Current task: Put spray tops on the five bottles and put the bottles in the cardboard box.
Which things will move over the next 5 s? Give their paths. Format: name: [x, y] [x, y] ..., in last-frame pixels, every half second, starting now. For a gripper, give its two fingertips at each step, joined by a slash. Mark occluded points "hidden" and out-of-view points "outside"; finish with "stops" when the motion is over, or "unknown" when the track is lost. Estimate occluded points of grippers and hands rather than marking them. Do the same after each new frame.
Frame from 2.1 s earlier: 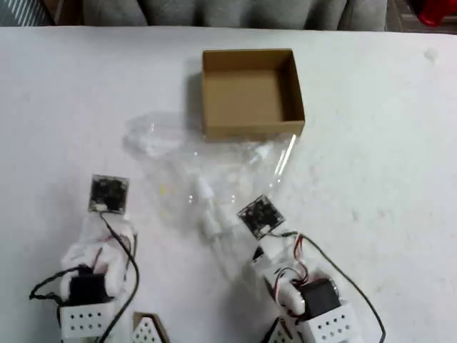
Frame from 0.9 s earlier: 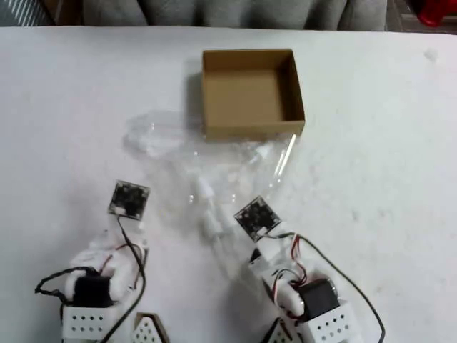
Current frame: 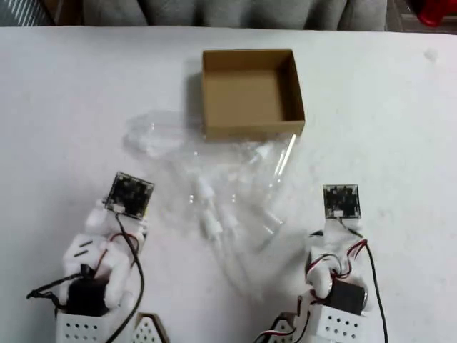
cardboard box: [251, 94] [251, 94] [251, 94] [251, 94] [250, 95] [251, 93] [255, 87] [259, 73] [240, 53] [222, 54] [217, 73]
clear plastic bottle: [276, 166] [276, 166] [276, 166] [276, 166] [277, 167] [281, 170] [283, 174] stops
left gripper: [134, 202]/[143, 204] [153, 160]/[168, 164] [171, 119]/[193, 124] [189, 88]/[216, 93] [201, 94]/[218, 98] [203, 91]/[210, 93] [205, 79]/[211, 81] [208, 66]/[214, 67] [187, 49]/[193, 48] [170, 53]/[176, 52] [166, 72]/[171, 72]

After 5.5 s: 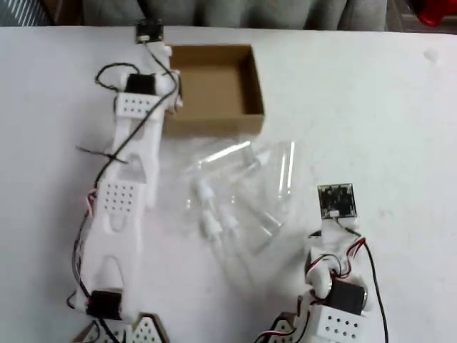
cardboard box: [212, 91] [216, 102] [219, 114] [221, 126] [218, 139] [216, 147] [221, 149] [226, 151] [226, 155] [224, 156] [225, 146]
clear plastic bottle: hidden hidden hidden [138, 143] [134, 149] [132, 154] hidden hidden hidden hidden hidden
clear plastic bottle: [218, 160] [216, 169] [214, 178] [211, 188] [205, 200] [202, 210] [200, 214] [197, 217] [196, 221] stops
clear plastic bottle: [250, 217] [250, 221] [250, 225] [250, 232] [250, 247] [250, 256] [251, 267] [253, 278] [253, 285] stops
clear plastic bottle: [174, 191] [168, 197] [163, 203] [156, 210] [145, 220] [141, 223] [127, 236] [113, 249] [107, 254] stops
white spray top: [216, 237] [214, 239] [212, 240] [208, 244] [196, 256] [196, 263] [190, 268] [184, 273] stops
white spray top: [210, 202] [206, 207] [202, 213] [196, 219] [186, 228] [183, 235] [178, 239] [173, 243] stops
white spray top: [233, 230] [230, 232] [227, 234] [223, 238] [214, 252] [214, 257] [210, 260] [207, 263] [205, 264] stops
white spray top: [251, 165] [251, 174] [252, 182] [254, 192] [259, 209] [261, 213] [261, 215] stops
left gripper: [161, 91]/[167, 91] [166, 104]/[172, 104] [172, 117]/[177, 117] [174, 129]/[180, 129] [168, 136]/[174, 137] [164, 146]/[169, 147] [168, 143]/[174, 145] [172, 140]/[178, 142] [171, 148]/[188, 152] [171, 148]/[193, 152] [173, 131]/[180, 132]

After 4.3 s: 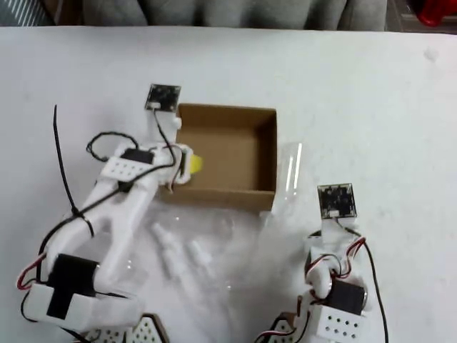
cardboard box: [224, 156] [224, 156] [227, 130] [228, 121] [227, 132] [226, 137] stops
left gripper: [169, 154]/[201, 159] [173, 140]/[180, 141] [174, 119]/[181, 118] [173, 111]/[180, 110] [174, 119]/[186, 118] [165, 121]/[199, 119] [131, 128]/[181, 125] [117, 148]/[163, 145] [117, 145]/[151, 143] [117, 143]/[151, 142] [116, 151]/[152, 149]

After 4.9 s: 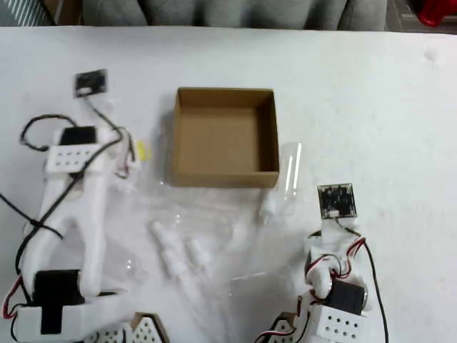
clear plastic bottle: [132, 154] [132, 154] [133, 154] [134, 154] [135, 154] [139, 155] [134, 147] [81, 138] [18, 143] hidden [29, 186]
left gripper: [112, 154]/[148, 151] [131, 139]/[166, 141] [127, 150]/[163, 149] [125, 156]/[163, 155] [126, 157]/[164, 156] [130, 158]/[163, 158] [123, 145]/[154, 145] [67, 127]/[97, 122] [0, 129]/[30, 116] outside [0, 164]/[31, 145]
right gripper: [328, 218]/[335, 218] [328, 218]/[335, 218] [328, 218]/[335, 218] [328, 218]/[335, 218] [328, 218]/[335, 218] [328, 218]/[335, 218] [328, 218]/[335, 218] [313, 211]/[321, 209] [258, 207]/[270, 196] [197, 238]/[209, 218] [173, 260]/[184, 238]

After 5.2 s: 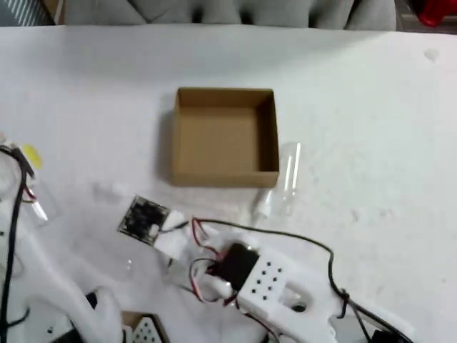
clear plastic bottle: [29, 186] [31, 186] [32, 186] [33, 186] [33, 186] [37, 184] [45, 179] [63, 172] [122, 153] [178, 145] [183, 139]
white spray top: [181, 275] hidden hidden hidden hidden hidden hidden hidden hidden [297, 89] [255, 27]
left gripper: [0, 164]/[31, 145] [2, 167]/[33, 148] [4, 168]/[35, 149] [4, 168]/[36, 149] [4, 168]/[36, 149] [8, 165]/[39, 148] [17, 160]/[49, 145] [36, 153]/[71, 142] [103, 134]/[140, 131] [166, 125]/[204, 129] [172, 119]/[209, 125]
right gripper: [169, 264]/[181, 242] [165, 276]/[175, 253] [162, 283]/[171, 260] [164, 273]/[175, 252] [166, 270]/[179, 253] [166, 269]/[179, 256] [165, 266]/[175, 255] [175, 238]/[186, 227] [239, 140]/[256, 131] [282, 82]/[308, 79] [237, 15]/[266, 13]

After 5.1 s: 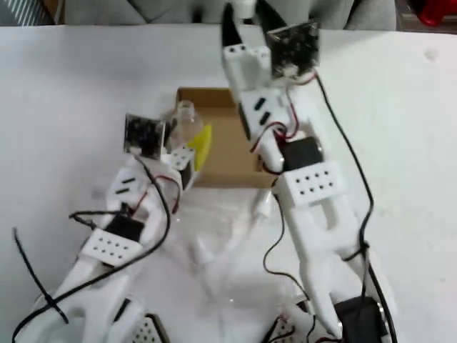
white spray top: [246, 14] [217, 20] [201, 19] [185, 27] [183, 37] [183, 65] [184, 103] [180, 110] stops
right gripper: [228, 2]/[257, 0] [198, 13]/[229, 9] [182, 16]/[212, 9] [167, 25]/[198, 19] [165, 35]/[193, 28] [166, 61]/[193, 54] [167, 95]/[193, 90] [175, 73]/[193, 69] [202, 63]/[213, 61] [238, 78]/[248, 75] [273, 92]/[283, 89]

